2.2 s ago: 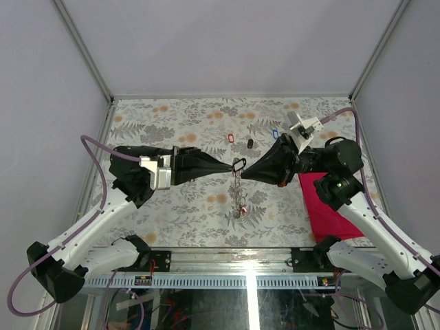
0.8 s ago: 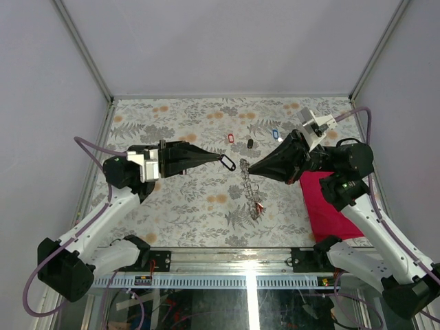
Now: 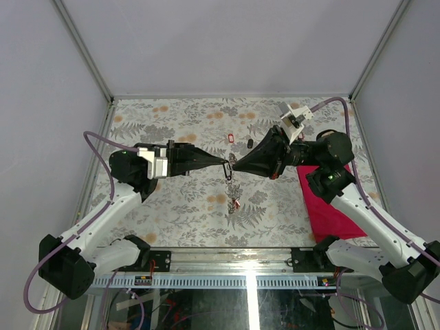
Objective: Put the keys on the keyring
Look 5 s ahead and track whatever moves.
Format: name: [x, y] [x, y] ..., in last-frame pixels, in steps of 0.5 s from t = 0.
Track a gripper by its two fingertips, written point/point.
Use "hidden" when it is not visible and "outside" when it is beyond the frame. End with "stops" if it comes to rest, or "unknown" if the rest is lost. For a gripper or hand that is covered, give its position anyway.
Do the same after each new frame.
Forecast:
large metal keyring with clips: [233, 184] [227, 188] [228, 189] [230, 188] [231, 186] [232, 184] [232, 182] [233, 182] [234, 177] [236, 170] [235, 166]
key with black tag: [228, 170] [225, 170] [224, 172] [225, 174] [225, 174] [226, 174] [227, 172] [226, 171] [228, 167] [234, 163] [234, 158]
robot's right gripper: [233, 165]/[233, 165] [229, 167]/[229, 167] [229, 166]/[229, 166] [230, 166]/[230, 166] [231, 164]/[231, 164] [232, 161]/[232, 161] [233, 160]/[233, 160] [232, 159]/[232, 159] [233, 153]/[233, 153] [235, 149]/[235, 149] [237, 145]/[237, 145]

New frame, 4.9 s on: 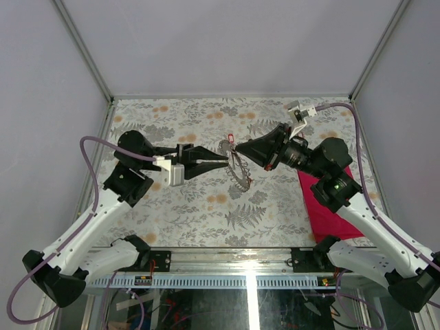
robot's left gripper: [229, 159]/[229, 163] [225, 147]/[226, 153] [220, 139]/[222, 148] [230, 146]/[231, 155] [234, 147]/[235, 156] [239, 151]/[239, 156] [241, 156]/[241, 157] [238, 162]/[238, 163] [234, 168]/[234, 168] stops
robot's right gripper: [237, 146]/[237, 146] [244, 146]/[244, 146] [245, 146]/[245, 146] [243, 147]/[243, 147] [242, 150]/[242, 150] [241, 152]/[241, 152] [242, 155]/[242, 151] [246, 163]/[248, 152] [239, 168]/[240, 158] [233, 170]/[234, 162] [234, 172]/[234, 168]

